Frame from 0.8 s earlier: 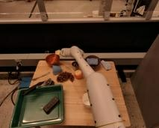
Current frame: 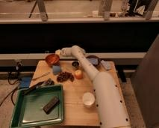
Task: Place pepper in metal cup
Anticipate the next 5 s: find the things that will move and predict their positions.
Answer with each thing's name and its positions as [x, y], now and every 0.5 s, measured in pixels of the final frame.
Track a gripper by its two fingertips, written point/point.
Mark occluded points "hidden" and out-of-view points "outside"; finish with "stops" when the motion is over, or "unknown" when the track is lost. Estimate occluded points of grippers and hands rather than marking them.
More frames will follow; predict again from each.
red chili pepper: [53, 59] [54, 59] [54, 59] [54, 59] [54, 60] [54, 60] [54, 60] [54, 59] [53, 59] [54, 58] [58, 54]
robot's right gripper: [60, 54]/[52, 53] [59, 54]/[52, 54] [59, 55]/[54, 54] [62, 55]/[52, 54] [62, 55]/[51, 54] [60, 55]/[49, 55] [60, 56]/[49, 54] [60, 57]/[50, 54] [58, 56]/[54, 54] [57, 54]/[56, 54] [61, 50]/[61, 50]

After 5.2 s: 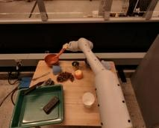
red chili pepper: [60, 53] [64, 52] [69, 53] [73, 54] [75, 55] [75, 56] [75, 57] [76, 57] [78, 57] [77, 57] [77, 58]
robot's right gripper: [64, 49]/[63, 48] [68, 48]/[68, 47] [73, 49]/[73, 49] [77, 49]/[76, 49] [79, 50]/[78, 50] [80, 51]/[80, 51] [79, 52]/[78, 52] [79, 51]/[79, 51] [81, 51]/[81, 51] [80, 51]/[79, 51] [82, 50]/[76, 53]

